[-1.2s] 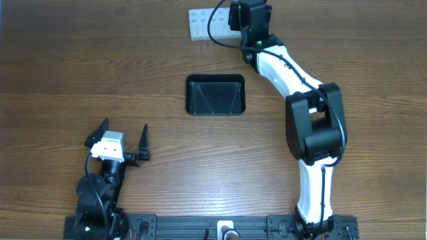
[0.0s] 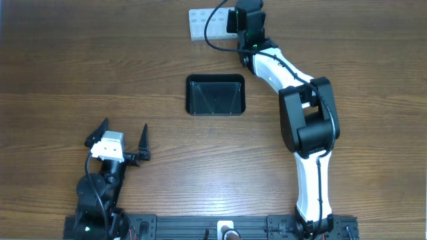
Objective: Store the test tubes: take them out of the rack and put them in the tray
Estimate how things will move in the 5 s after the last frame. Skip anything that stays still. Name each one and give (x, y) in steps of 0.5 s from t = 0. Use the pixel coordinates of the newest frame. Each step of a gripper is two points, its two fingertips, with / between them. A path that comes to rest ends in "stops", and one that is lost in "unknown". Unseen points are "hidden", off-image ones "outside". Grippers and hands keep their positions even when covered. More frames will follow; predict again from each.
clear test tube: hidden hidden hidden hidden hidden (225, 68) (218, 92) (217, 98) (215, 99) (211, 98) (209, 98)
robot's right gripper: (240, 5)/(244, 5) (241, 5)/(243, 5) (241, 5)/(243, 5) outside outside (225, 45)/(228, 45) (215, 70)/(217, 70) (214, 78)/(216, 78) (209, 78)/(217, 77) (216, 45)/(240, 41) (314, 11)/(357, 12)

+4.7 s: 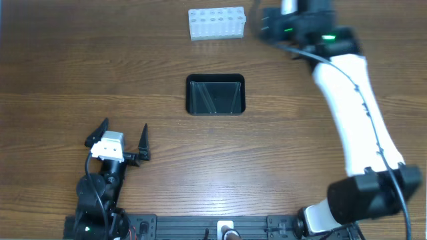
robot's right gripper: (261, 17)/(294, 14) (311, 39)/(354, 39) (305, 94)/(344, 97) (296, 112)/(333, 113) (297, 116)/(334, 119) (295, 121)/(332, 123) (289, 123)/(325, 122) stops

